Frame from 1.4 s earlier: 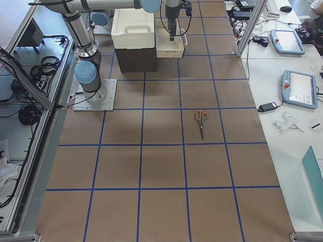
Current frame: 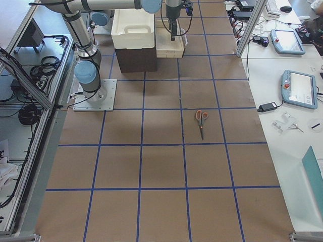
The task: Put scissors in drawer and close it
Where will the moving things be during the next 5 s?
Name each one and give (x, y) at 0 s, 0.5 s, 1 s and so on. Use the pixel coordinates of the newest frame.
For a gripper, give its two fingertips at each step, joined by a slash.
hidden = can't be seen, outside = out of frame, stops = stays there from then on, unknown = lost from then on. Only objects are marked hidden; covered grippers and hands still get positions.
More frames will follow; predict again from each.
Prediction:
robot's right gripper: (171, 30)/(173, 40) (171, 31)/(173, 40) (173, 32)/(176, 42) (178, 45)/(187, 53) (182, 66)/(196, 72) (191, 85)/(207, 86) (196, 100)/(211, 98) (197, 113)/(212, 110) (198, 120)/(212, 117) (198, 122)/(212, 120) (198, 124)/(212, 122)

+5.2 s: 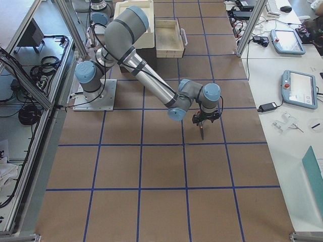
orange-handled scissors: (201, 123) (202, 123) (202, 123) (203, 122) (201, 101) (199, 80) (192, 56) (182, 34) (174, 28) (171, 30) (170, 31)
robot's right gripper: (197, 125)/(211, 122) (197, 125)/(210, 123) (199, 126)/(207, 124) (200, 125)/(205, 124) (201, 118)/(206, 117) (199, 88)/(204, 88) (191, 58)/(195, 58) (179, 39)/(184, 39) (172, 32)/(176, 32) (168, 32)/(171, 32) (168, 34)/(171, 34)

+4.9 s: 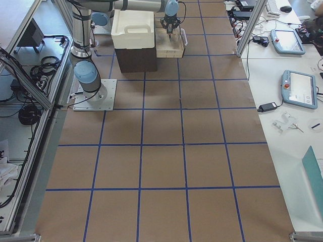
orange-handled scissors: (170, 31) (170, 34) (170, 37) stops
robot's left gripper: outside outside outside outside outside outside outside outside/(178, 5) (187, 11)/(189, 18) (192, 24)/(194, 31) (191, 33)/(192, 41)
robot's right gripper: (167, 33)/(171, 33) (169, 34)/(172, 34) (167, 34)/(175, 34) (173, 30)/(185, 30) (178, 22)/(188, 27) (181, 28)/(187, 37) (178, 35)/(181, 45) (176, 33)/(178, 43) (175, 31)/(177, 42) (173, 30)/(174, 40) (172, 30)/(174, 40)

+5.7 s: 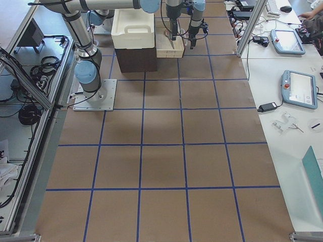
wooden drawer with white handle: (169, 38) (168, 38) (167, 38) (165, 38) (162, 38) (155, 38) (148, 38) (146, 38) (144, 38) stops
robot's left gripper: (189, 41)/(191, 49) (187, 42)/(189, 50) (185, 41)/(187, 49) (183, 40)/(185, 48) (180, 37)/(182, 46) (175, 36)/(177, 45) (167, 35)/(168, 44) (163, 35)/(164, 44) (162, 35)/(162, 44) (166, 33)/(167, 42) (176, 24)/(177, 32)

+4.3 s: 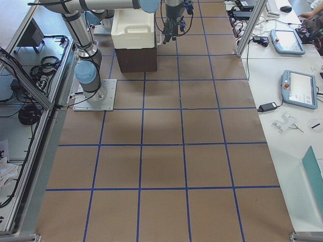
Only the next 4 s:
robot's left gripper: (163, 34)/(164, 43) (174, 28)/(175, 36) (177, 19)/(178, 27) (177, 14)/(178, 21) (174, 4)/(175, 11) outside outside stops

